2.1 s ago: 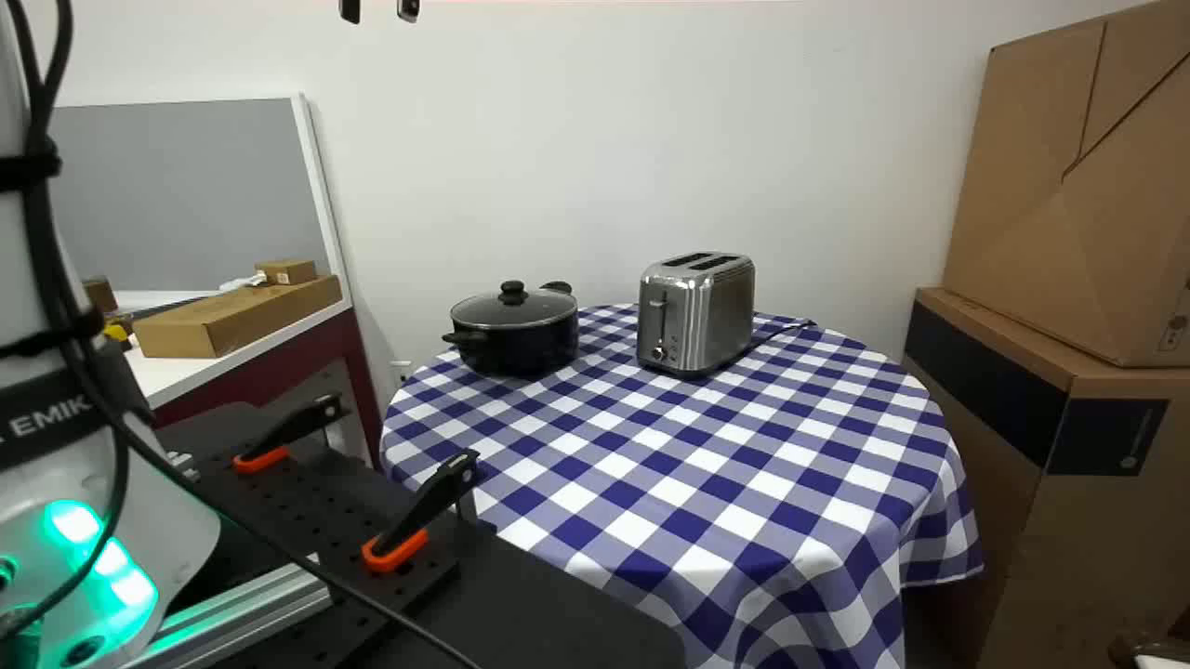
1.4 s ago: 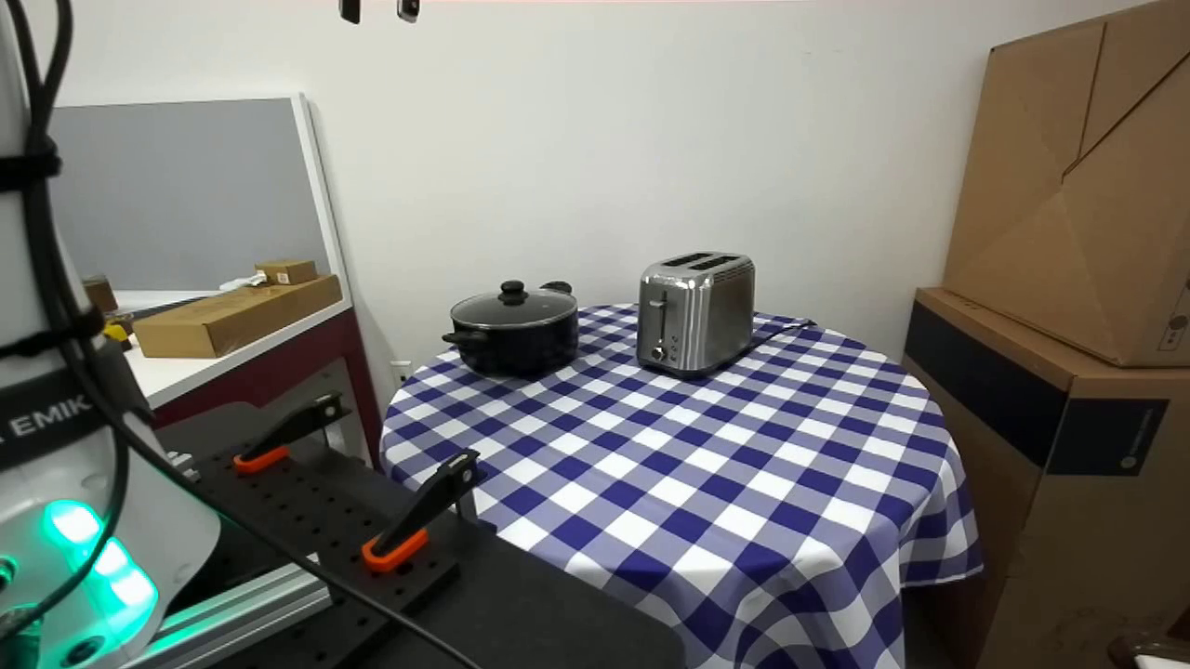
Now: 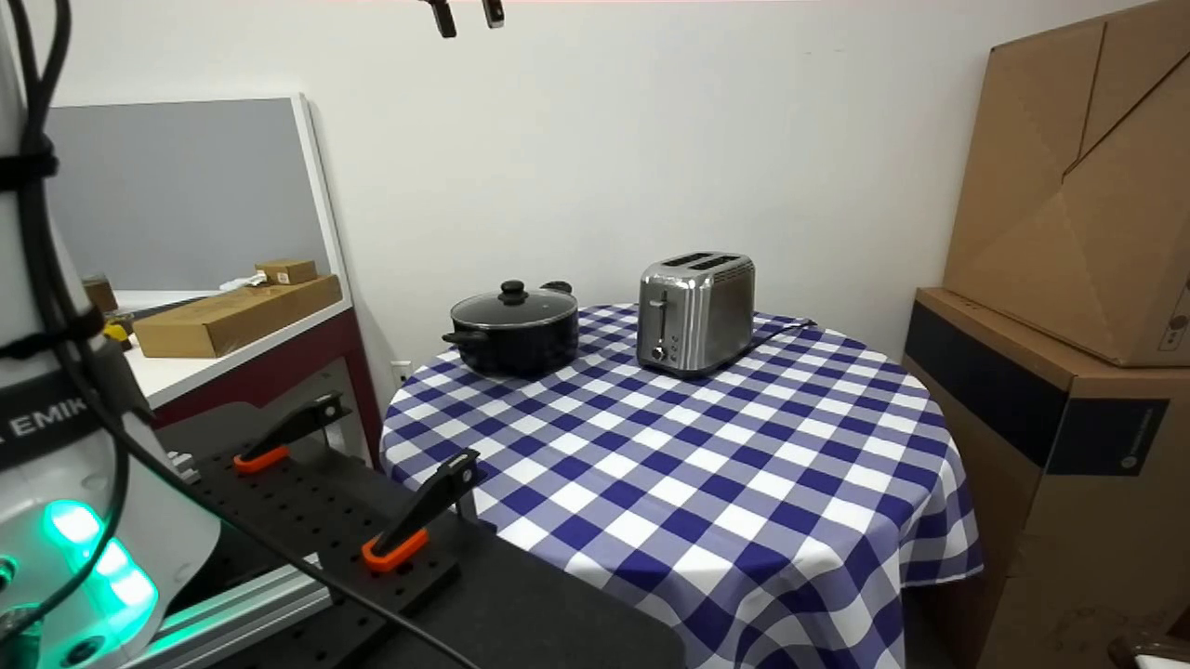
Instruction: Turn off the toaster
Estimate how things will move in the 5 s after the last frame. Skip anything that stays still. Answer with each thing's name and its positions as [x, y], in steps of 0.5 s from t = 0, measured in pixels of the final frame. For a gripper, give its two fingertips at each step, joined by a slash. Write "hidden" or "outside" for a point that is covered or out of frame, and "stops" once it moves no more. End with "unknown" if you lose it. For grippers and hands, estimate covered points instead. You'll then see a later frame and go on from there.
gripper: [500, 29]/[457, 39] [580, 68]/[540, 79] [623, 116]/[584, 126] [626, 150]/[590, 155] [642, 190]/[605, 193] [654, 219]/[628, 220] [654, 243]/[650, 243] [658, 264]/[658, 264] [660, 280]/[659, 280] [661, 298]/[660, 298] [661, 305]/[660, 305]

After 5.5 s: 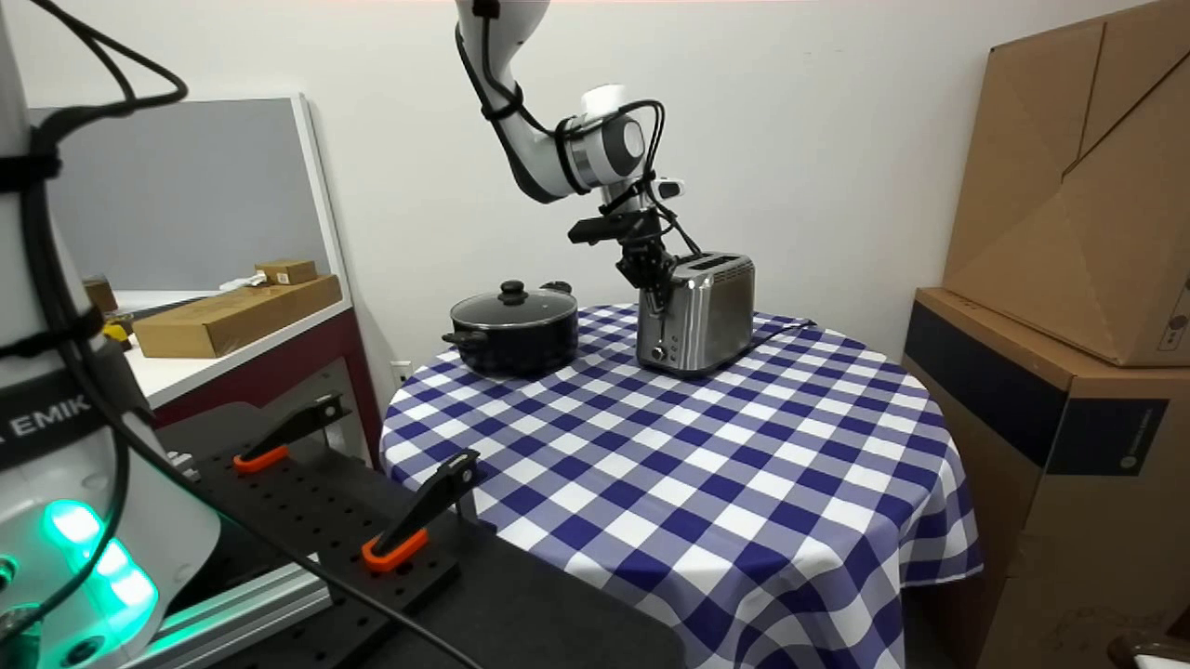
gripper: [659, 310]/[659, 310] [659, 320]/[658, 320] [658, 330]/[657, 330] [658, 333]/[657, 333] [658, 334]/[657, 334] [658, 333]/[657, 333] [644, 334]/[643, 334] [616, 329]/[616, 329] [592, 282]/[592, 282] [570, 226]/[569, 226] [554, 175]/[553, 175]

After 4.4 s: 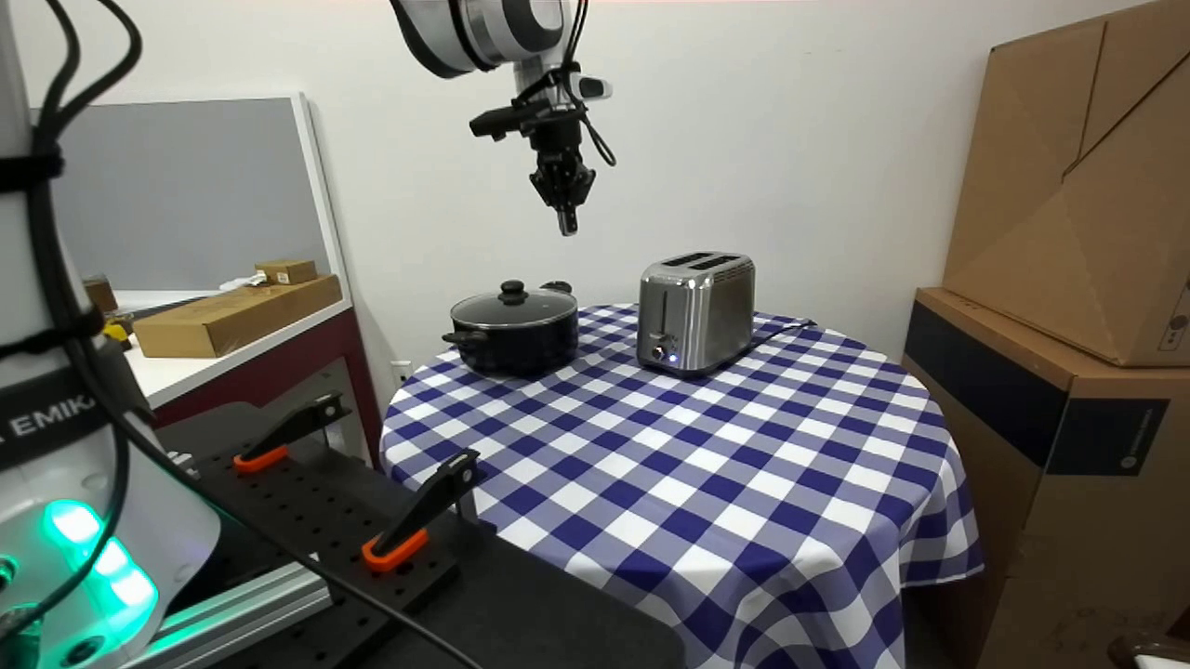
gripper: [572, 237]/[572, 237] [559, 184]/[558, 184] [534, 148]/[533, 149] [526, 126]/[507, 130] stops

